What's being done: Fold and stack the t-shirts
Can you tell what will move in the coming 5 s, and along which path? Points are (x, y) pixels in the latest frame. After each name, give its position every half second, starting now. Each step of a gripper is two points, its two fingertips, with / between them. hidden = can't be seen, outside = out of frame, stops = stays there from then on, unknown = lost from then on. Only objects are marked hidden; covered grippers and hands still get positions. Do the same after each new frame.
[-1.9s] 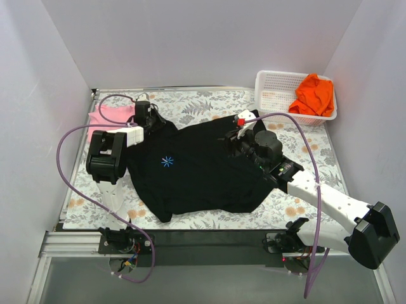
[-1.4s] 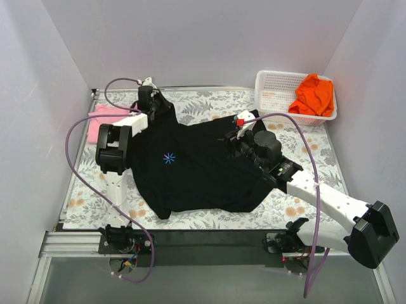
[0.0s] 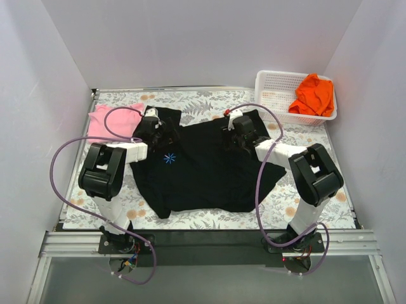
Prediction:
black t-shirt with blue star: (202, 164) (204, 158) (203, 152) (203, 150) (203, 150) (203, 150) (203, 150) (203, 151) (202, 152) stops
robot's left gripper: (161, 141)/(179, 135) (163, 135)/(180, 128) (160, 129)/(177, 121) (153, 118)/(173, 112) (151, 170)/(172, 161) (152, 187)/(171, 179) (155, 189)/(164, 184) (155, 187)/(157, 186) (145, 181)/(147, 180) (128, 188)/(146, 173) (160, 173)/(183, 165)
robot's right gripper: (224, 142)/(232, 139) (228, 140)/(235, 138) (233, 130)/(240, 129) (223, 129)/(231, 127) (216, 148)/(225, 143) (212, 158)/(221, 153) (207, 170)/(216, 166) (204, 169)/(212, 164) (203, 166)/(211, 162) (203, 165)/(211, 161) (213, 160)/(222, 155)

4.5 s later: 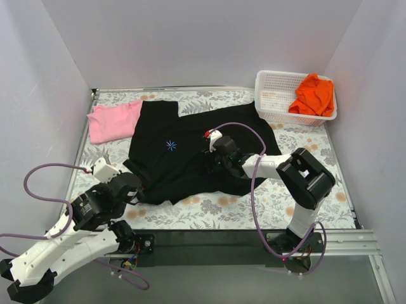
robot's left gripper: (128, 188)/(146, 173) (161, 173)/(183, 165) (156, 176)/(178, 167) (139, 172)/(159, 160) (140, 171)/(159, 158) (139, 170)/(157, 158) (145, 167)/(163, 159) (162, 182)/(177, 178) (172, 184)/(187, 183) (165, 187)/(183, 185) (157, 190)/(174, 185)
robot's right gripper: (203, 165)/(211, 161) (213, 160)/(222, 155) (201, 194)/(208, 186) (172, 201)/(178, 191) (170, 203)/(176, 193) (171, 195)/(172, 194) (170, 163)/(171, 162) (170, 158)/(171, 158) stops

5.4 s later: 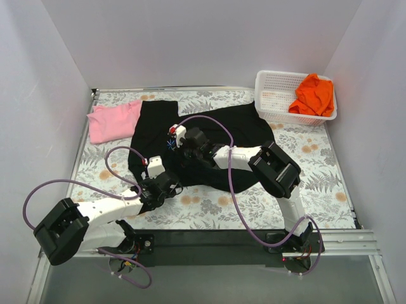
robot's left gripper: (162, 188)/(171, 186) (166, 186)/(168, 186) (167, 176)/(169, 175) (162, 177)/(164, 177) (160, 174)/(162, 173) (161, 172)/(163, 172) (161, 175)/(163, 174) (161, 176)/(163, 176) (161, 178)/(163, 177) (160, 178)/(162, 177) (153, 189)/(173, 180)
robot's right gripper: (172, 161)/(173, 160) (173, 162)/(173, 161) (169, 168)/(179, 157) (188, 161)/(205, 146) (238, 171)/(260, 167) (261, 166)/(283, 169) (269, 168)/(284, 171) (274, 162)/(284, 164) (276, 163)/(279, 163) (284, 160)/(285, 160) (284, 166)/(285, 167)

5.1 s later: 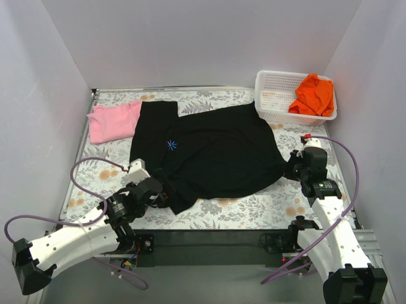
robot's left gripper: (154, 192)/(174, 183) (161, 195)/(181, 188) (179, 196)/(202, 197) (161, 209)/(182, 206) (158, 209)/(178, 206) (166, 205)/(168, 204) (170, 187)/(172, 186) (167, 181)/(169, 181) (171, 185)/(172, 185) (164, 180)/(165, 180) (167, 169)/(169, 169)
robot's right gripper: (283, 166)/(285, 167) (280, 166)/(282, 166) (278, 164)/(280, 164) (278, 162)/(279, 163) (276, 164)/(278, 164) (276, 164)/(277, 165) (282, 157)/(283, 157) (291, 154)/(293, 154) (296, 157)/(297, 158) (293, 161)/(295, 161) (290, 153)/(291, 153)

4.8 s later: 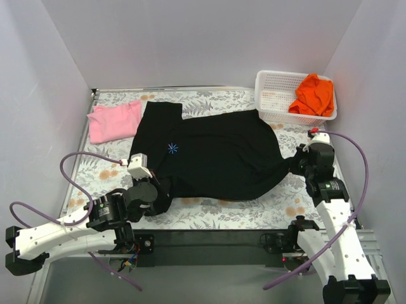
robot's left gripper: (169, 179)/(171, 178) (159, 165)/(161, 165) (171, 171)/(173, 171) (169, 156)/(171, 156) (164, 154)/(166, 154) (160, 148)/(161, 148) (155, 148)/(164, 145) (144, 144)/(164, 135) (141, 173)/(159, 162) (139, 185)/(157, 172) (145, 183)/(151, 180)
robot's right gripper: (290, 159)/(292, 160) (292, 149)/(294, 149) (289, 154)/(290, 154) (285, 155)/(286, 155) (281, 149)/(282, 149) (279, 137)/(281, 137) (273, 135)/(282, 137) (269, 136)/(292, 139) (268, 152)/(290, 155) stops

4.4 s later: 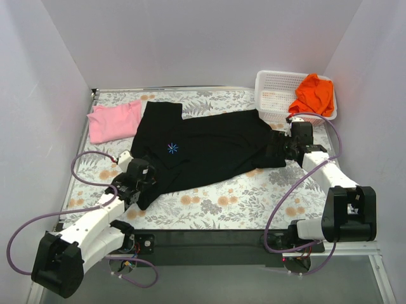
black t-shirt with blue star: (202, 151) (202, 151) (202, 151) (202, 151) (202, 150) (205, 152) (211, 155) stops
robot's left gripper: (139, 185)/(157, 172) (145, 184)/(151, 179) (147, 182)/(150, 180) (148, 181)/(150, 180) (148, 175)/(149, 174) (146, 169)/(147, 168) (143, 170)/(150, 166) (137, 180)/(153, 169) (142, 186)/(151, 179) (145, 187)/(146, 186) (145, 173)/(147, 172)
robot's right gripper: (266, 151)/(288, 154) (266, 150)/(288, 153) (266, 158)/(287, 160) (266, 160)/(287, 163) (273, 162)/(280, 163) (280, 169)/(282, 169) (288, 177)/(292, 178) (273, 148)/(294, 150) (266, 144)/(285, 145) stops

